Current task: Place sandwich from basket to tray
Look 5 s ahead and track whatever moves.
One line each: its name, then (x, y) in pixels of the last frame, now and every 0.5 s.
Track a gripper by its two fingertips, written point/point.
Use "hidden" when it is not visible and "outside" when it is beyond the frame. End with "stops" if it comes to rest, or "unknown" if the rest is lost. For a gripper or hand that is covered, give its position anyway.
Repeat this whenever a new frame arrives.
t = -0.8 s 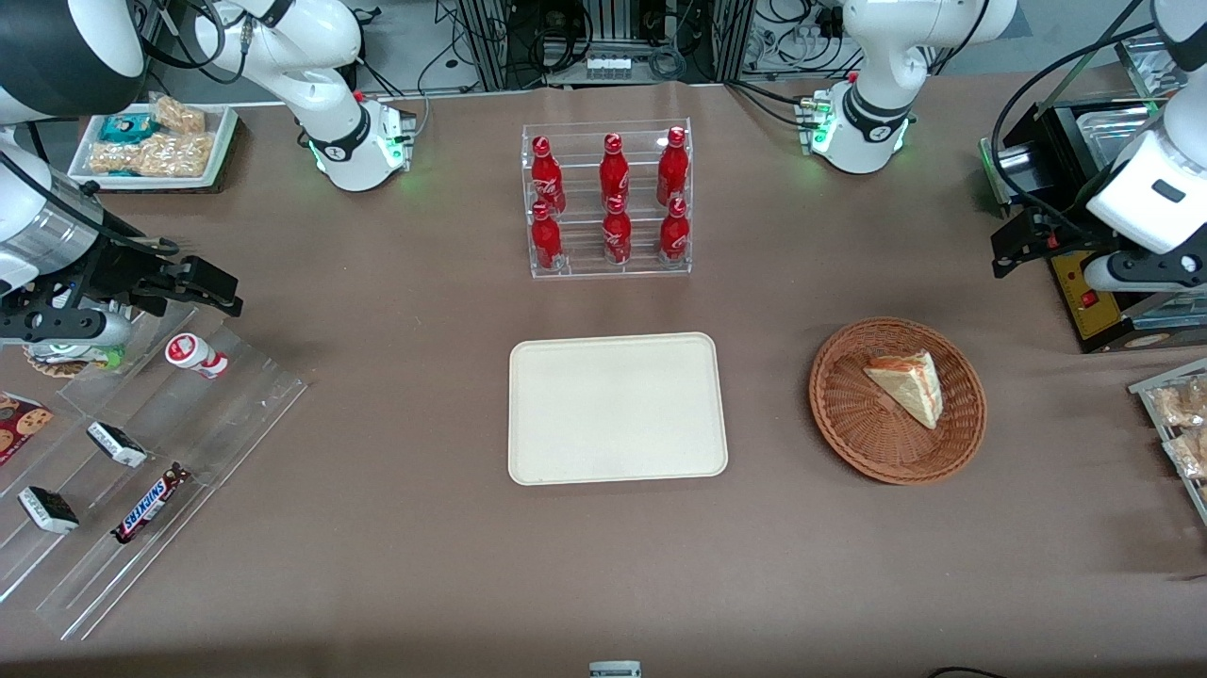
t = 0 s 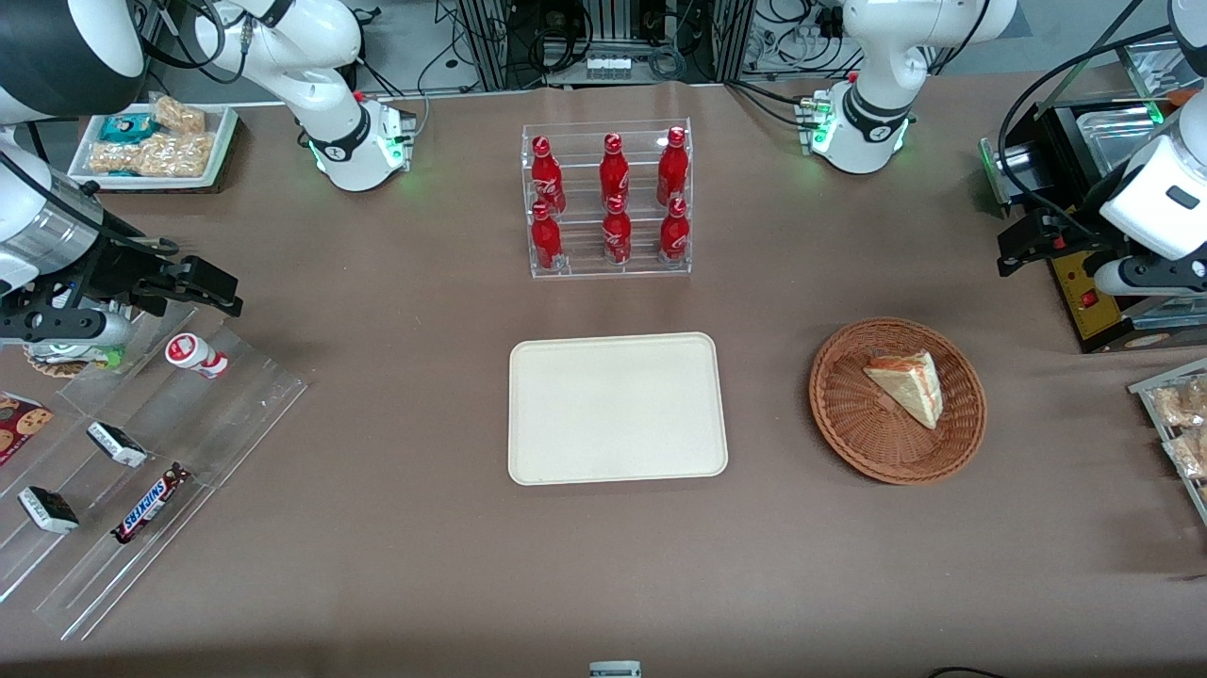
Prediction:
triangular sandwich: (909, 384) (909, 384) (909, 384) (907, 385) (894, 393) (881, 400) (819, 410) (677, 406) (629, 402) stops
right gripper: (1003, 273)/(1001, 245) (974, 308)/(978, 284) (945, 343)/(954, 324) (918, 374)/(931, 359) (900, 385)/(915, 371) (882, 395)/(900, 382) (812, 409)/(833, 397) (664, 410)/(691, 406) (616, 403)/(644, 401) (643, 393)/(673, 395) (688, 382)/(721, 389)

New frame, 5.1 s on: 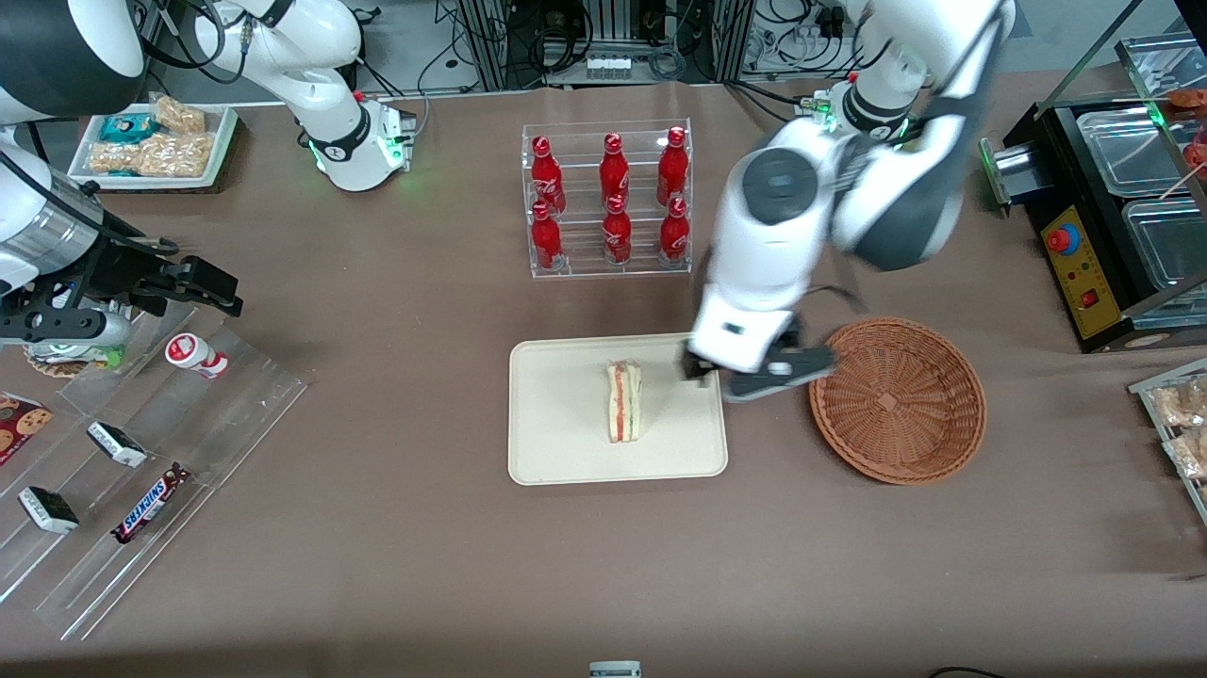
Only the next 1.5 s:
right gripper: (694, 380)/(728, 388) (850, 362)/(877, 359) (988, 319)/(1000, 302) (1052, 275)/(1050, 249)

